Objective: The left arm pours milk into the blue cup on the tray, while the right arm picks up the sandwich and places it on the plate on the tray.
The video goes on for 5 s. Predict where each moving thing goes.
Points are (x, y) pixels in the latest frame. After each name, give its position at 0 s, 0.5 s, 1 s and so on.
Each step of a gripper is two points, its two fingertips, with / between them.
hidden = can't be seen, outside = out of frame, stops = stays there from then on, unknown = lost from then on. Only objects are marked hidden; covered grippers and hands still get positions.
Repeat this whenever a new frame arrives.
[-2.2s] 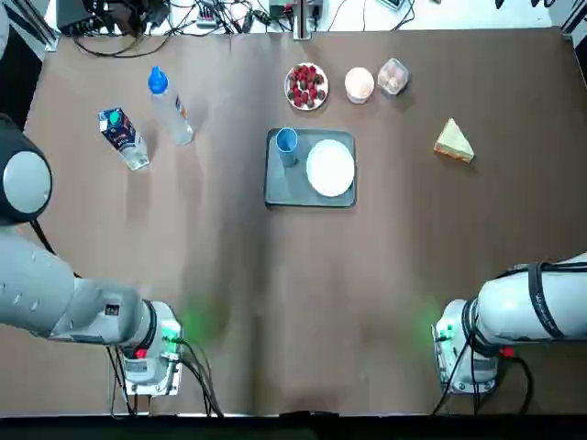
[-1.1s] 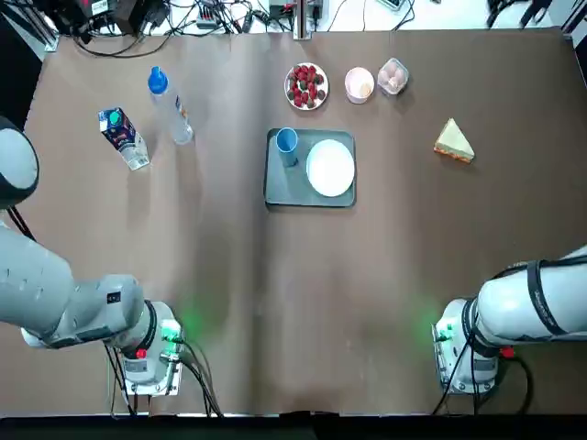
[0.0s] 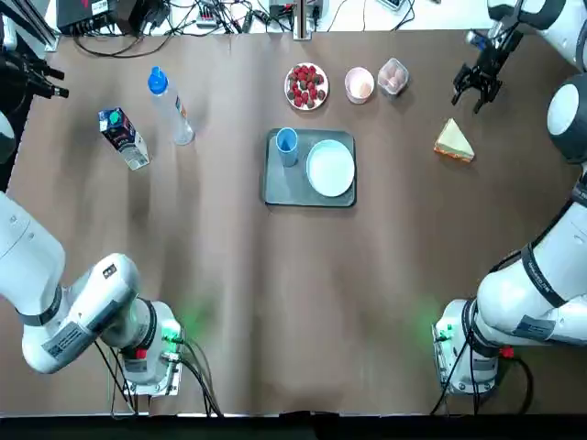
triangular sandwich: (454, 143) (454, 143) (454, 143) (453, 142) (437, 128) (406, 111) (365, 128) (334, 143) (328, 153) (328, 158) (328, 158)
left gripper: (68, 93)/(63, 75) (84, 111)/(83, 94) (81, 130)/(82, 109) (87, 148)/(88, 123) (96, 157)/(97, 128) (104, 157)/(103, 126) (108, 152)/(106, 122) (115, 155)/(110, 124) (124, 162)/(119, 132) (131, 158)/(126, 133) (138, 144)/(134, 126)
right gripper: (453, 104)/(475, 113) (452, 127)/(470, 132) (455, 141)/(468, 140) (456, 144)/(466, 139) (441, 129)/(450, 122) (411, 111)/(420, 104) (370, 127)/(378, 122) (338, 143)/(347, 138) (331, 148)/(344, 146) (337, 134)/(355, 137) (374, 77)/(394, 86)

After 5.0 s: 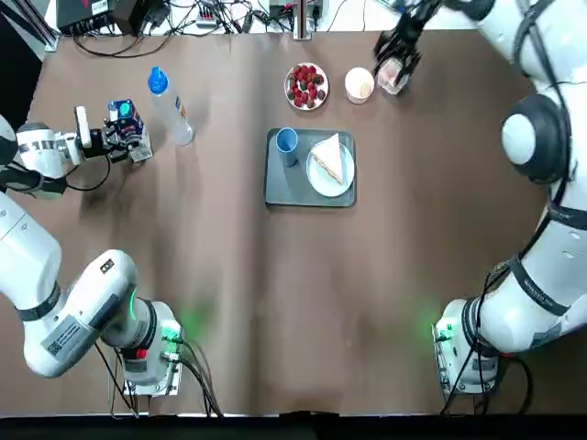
blue and white milk carton: (131, 130) (125, 102) (121, 74) (134, 57) (180, 65) (217, 89) (243, 108) (261, 119) (258, 117) (254, 116) (219, 97)
left gripper: (138, 144)/(134, 126) (133, 117)/(129, 98) (127, 90)/(125, 71) (136, 73)/(140, 54) (176, 79)/(183, 59) (209, 101)/(217, 79) (236, 120)/(241, 97) (253, 129)/(259, 108) (250, 127)/(256, 106) (247, 126)/(252, 105) (211, 107)/(217, 86)
right gripper: (374, 77)/(394, 86) (420, 48)/(446, 55) (458, 22)/(489, 27) (473, 9)/(507, 14) (484, 10)/(519, 15) (489, 20)/(524, 27) (487, 25)/(522, 31) (495, 19)/(530, 25) (500, 17)/(535, 22) stops

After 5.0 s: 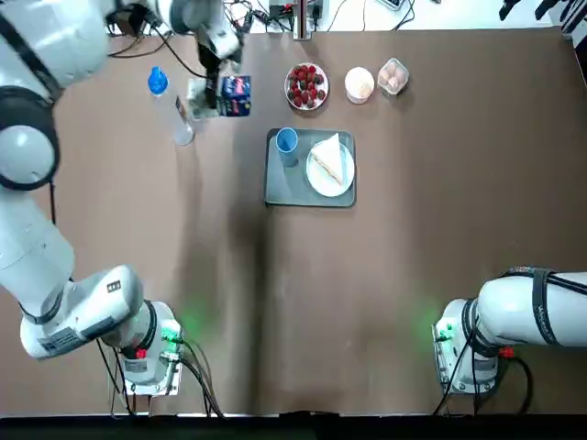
blue and white milk carton: (219, 97) (160, 69) (110, 72) (94, 100) (109, 118) (119, 128) (120, 132) (117, 134) (111, 134) stops
left gripper: (211, 107)/(217, 86) (155, 81)/(164, 61) (106, 86)/(117, 66) (97, 118)/(102, 98) (115, 133)/(116, 114) (126, 143)/(125, 123) (124, 150)/(125, 126) (116, 155)/(116, 127) (100, 151)/(100, 122) (76, 107)/(78, 79) (52, 63)/(57, 37)

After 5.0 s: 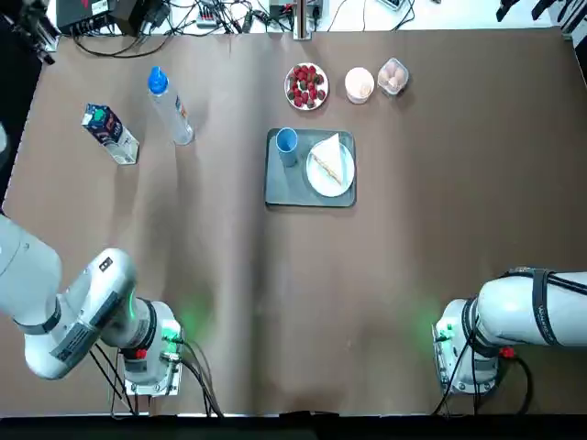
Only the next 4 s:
left gripper: (52, 63)/(57, 37) (108, 52)/(117, 28) (149, 51)/(159, 27) (162, 49)/(170, 25) (162, 46)/(170, 22) (162, 42)/(170, 19) (154, 40)/(162, 18) (146, 38)/(154, 17) (138, 36)/(147, 16)

